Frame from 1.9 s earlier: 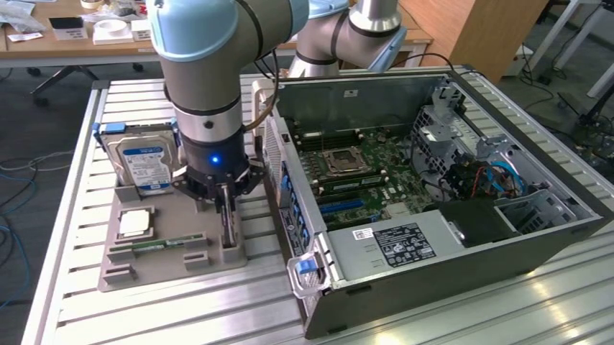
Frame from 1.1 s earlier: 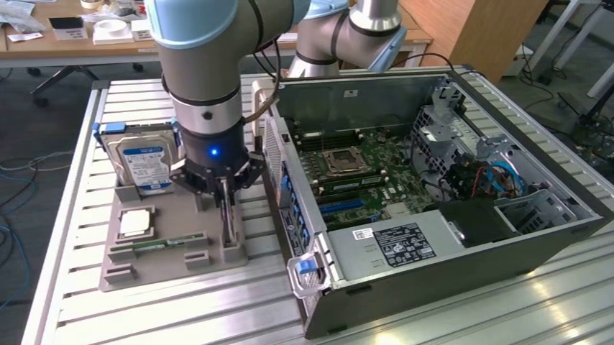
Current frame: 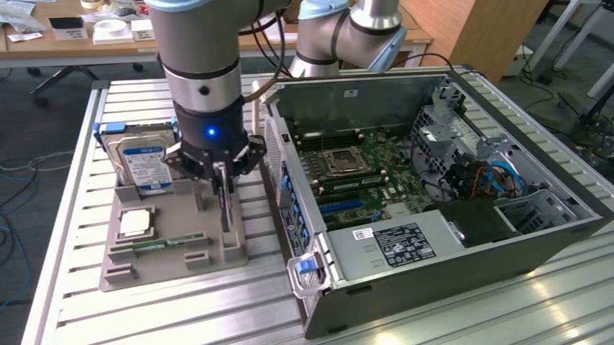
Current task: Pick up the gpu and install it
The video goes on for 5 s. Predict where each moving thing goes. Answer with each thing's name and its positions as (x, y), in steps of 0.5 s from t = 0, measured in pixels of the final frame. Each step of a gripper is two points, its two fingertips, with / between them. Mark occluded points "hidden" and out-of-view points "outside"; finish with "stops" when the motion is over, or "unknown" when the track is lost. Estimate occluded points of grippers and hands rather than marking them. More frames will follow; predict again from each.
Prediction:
graphics card: (224, 200) (224, 193) (223, 187) (222, 181) (221, 176) (220, 170) (220, 165) (219, 160) (219, 156) (218, 150) (217, 143)
gripper: (229, 190)/(218, 191) (228, 184)/(217, 185) (227, 177)/(216, 179) (227, 172)/(215, 173) (226, 167)/(214, 168) (226, 161)/(213, 163) (225, 157)/(213, 158) (225, 152)/(212, 153) (224, 148)/(211, 149) (224, 142)/(211, 143) (223, 135)/(210, 136)

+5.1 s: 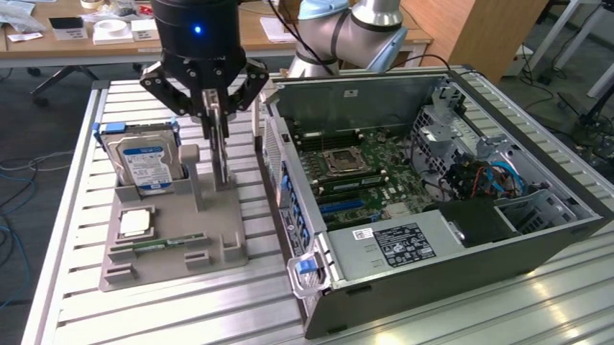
graphics card: (217, 142) (216, 137) (216, 134) (216, 132) (216, 129) (215, 127) (215, 127) (216, 127) (221, 124) stops
gripper: (223, 134)/(209, 135) (222, 129)/(209, 130) (222, 128)/(208, 129) (222, 127)/(208, 128) (222, 123)/(208, 124) (222, 121)/(208, 122) (222, 121)/(208, 122) (223, 120)/(209, 121) (228, 119)/(214, 120) stops

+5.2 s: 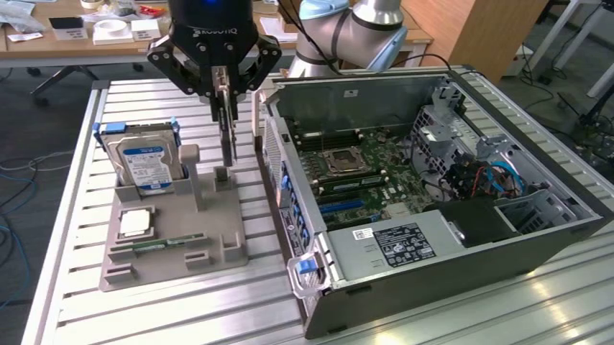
graphics card: (225, 122) (227, 121) (231, 121) (246, 120) (258, 119) (264, 118) (270, 118) (278, 117) (286, 116) (292, 116) (296, 115)
gripper: (232, 117)/(218, 118) (232, 117)/(218, 118) (237, 116)/(223, 117) (250, 115)/(236, 116) (261, 114)/(248, 115) (267, 113)/(254, 114) (274, 113)/(261, 113) (281, 112)/(268, 113) (287, 111)/(275, 112) (293, 111)/(280, 112) (298, 110)/(285, 111)

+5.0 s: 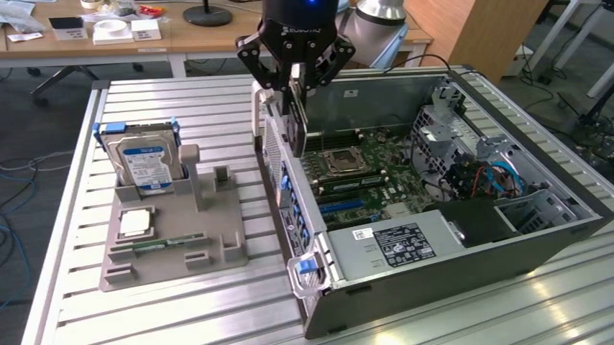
graphics card: (296, 115) (302, 114) (308, 114) (314, 113) (321, 112) (327, 112) (332, 111) (338, 111) (343, 110) (348, 110) (352, 110)
gripper: (298, 110)/(285, 111) (302, 110)/(290, 111) (307, 109)/(295, 110) (313, 109)/(301, 110) (320, 108)/(308, 109) (326, 108)/(314, 108) (332, 107)/(320, 108) (338, 107)/(326, 107) (343, 106)/(331, 107) (348, 106)/(336, 106) (352, 105)/(340, 106)

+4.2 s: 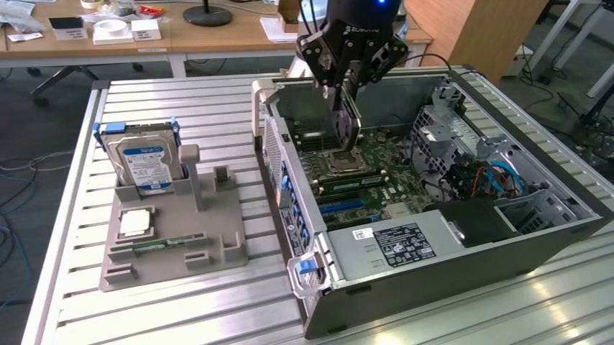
graphics card: (345, 110) (350, 110) (354, 109) (358, 109) (363, 108) (368, 108) (374, 108) (380, 107) (385, 107) (390, 106) (396, 105)
gripper: (345, 106)/(333, 107) (349, 106)/(338, 106) (354, 105)/(342, 106) (358, 105)/(347, 105) (362, 104)/(351, 105) (367, 104)/(355, 105) (372, 103)/(360, 104) (378, 103)/(367, 104) (385, 102)/(374, 103) (392, 102)/(381, 102) (399, 101)/(388, 102)

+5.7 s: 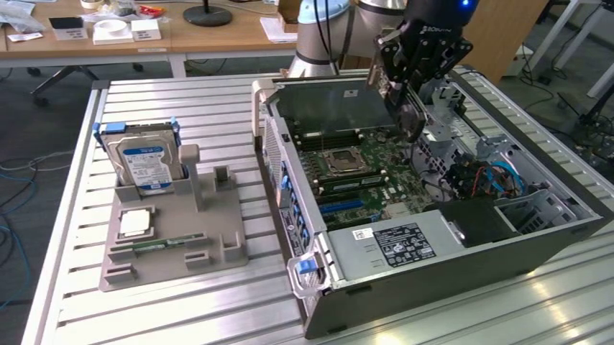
graphics card: (405, 104) (410, 104) (416, 103) (417, 103) (419, 103) (421, 102) (427, 102) (430, 101) (433, 101) (436, 101) (438, 101)
gripper: (407, 100)/(397, 101) (413, 100)/(403, 100) (418, 99)/(408, 100) (419, 99)/(409, 100) (419, 99)/(409, 100) (423, 99)/(413, 99) (429, 98)/(419, 99) (435, 98)/(425, 98) (440, 97)/(431, 98) stops

